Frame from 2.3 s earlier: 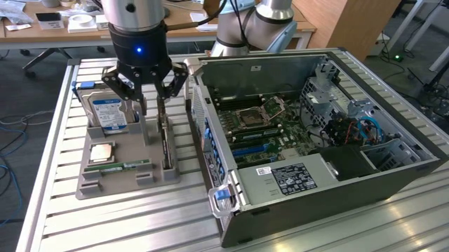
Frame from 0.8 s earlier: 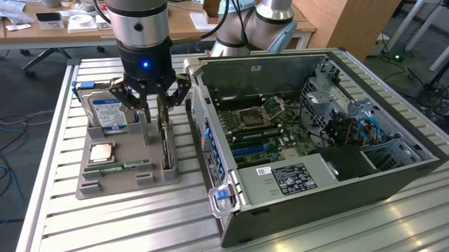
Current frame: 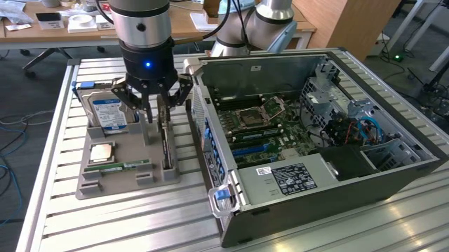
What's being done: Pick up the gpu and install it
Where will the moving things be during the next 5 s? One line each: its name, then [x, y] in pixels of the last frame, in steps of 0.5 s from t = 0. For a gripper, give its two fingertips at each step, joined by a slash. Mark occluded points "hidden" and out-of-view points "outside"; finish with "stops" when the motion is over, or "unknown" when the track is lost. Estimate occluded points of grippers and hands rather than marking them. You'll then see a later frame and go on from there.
gripper: [168, 117]/[152, 119] [169, 118]/[153, 119] [169, 120]/[153, 121] [169, 122]/[153, 124] [169, 123]/[154, 124] [169, 124]/[154, 126] [170, 127]/[154, 129] stops

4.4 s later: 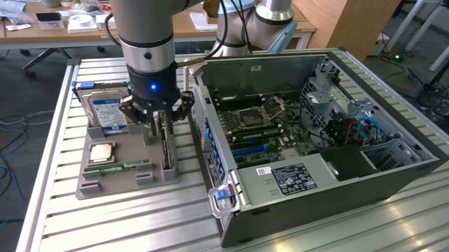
gripper: [171, 129]/[156, 131] [171, 130]/[156, 132] [171, 131]/[156, 132] [171, 133]/[156, 135] [171, 134]/[156, 135] [171, 135]/[157, 137] stops

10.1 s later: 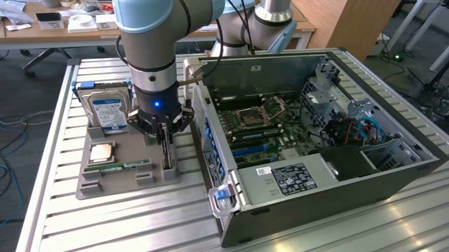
graphics card: [166, 140] [166, 140] [166, 140] [166, 140] [166, 140] [166, 140] [166, 140] [166, 140] [166, 138] [166, 136] [165, 131]
gripper: [171, 139]/[161, 140] [170, 139]/[162, 140] [170, 139]/[162, 140] [170, 139]/[162, 140] [170, 139]/[162, 140] [169, 139]/[162, 140] [169, 139]/[162, 140] [169, 139]/[162, 140] [169, 138]/[162, 139] [169, 135]/[162, 136] [168, 130]/[161, 131]

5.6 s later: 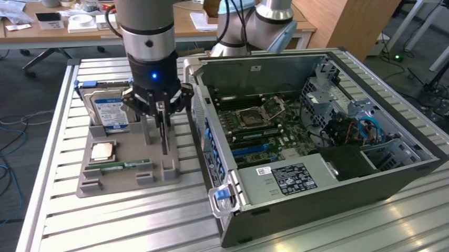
graphics card: [164, 125] [163, 117] [162, 109] [161, 101] [160, 93] [159, 87] [159, 85] [159, 82] [158, 80] [158, 78] [160, 77]
gripper: [168, 123]/[160, 124] [167, 116]/[159, 116] [166, 108]/[158, 109] [165, 100]/[156, 100] [164, 91]/[155, 92] [164, 85]/[154, 86] [163, 81]/[154, 81] [163, 78]/[153, 78] stops

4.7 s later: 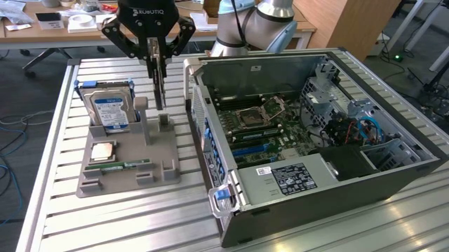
graphics card: [158, 77] [162, 77] [166, 76] [171, 76] [176, 75] [183, 75] [189, 74] [194, 74] [201, 74] [208, 73] [215, 73]
gripper: [162, 74]/[153, 75] [163, 74]/[153, 75] [167, 74]/[158, 74] [173, 73]/[164, 74] [179, 73]/[170, 73] [185, 72]/[176, 73] [190, 72]/[181, 72] [196, 71]/[187, 72] [201, 71]/[192, 71] [208, 70]/[199, 70] [215, 69]/[206, 70]

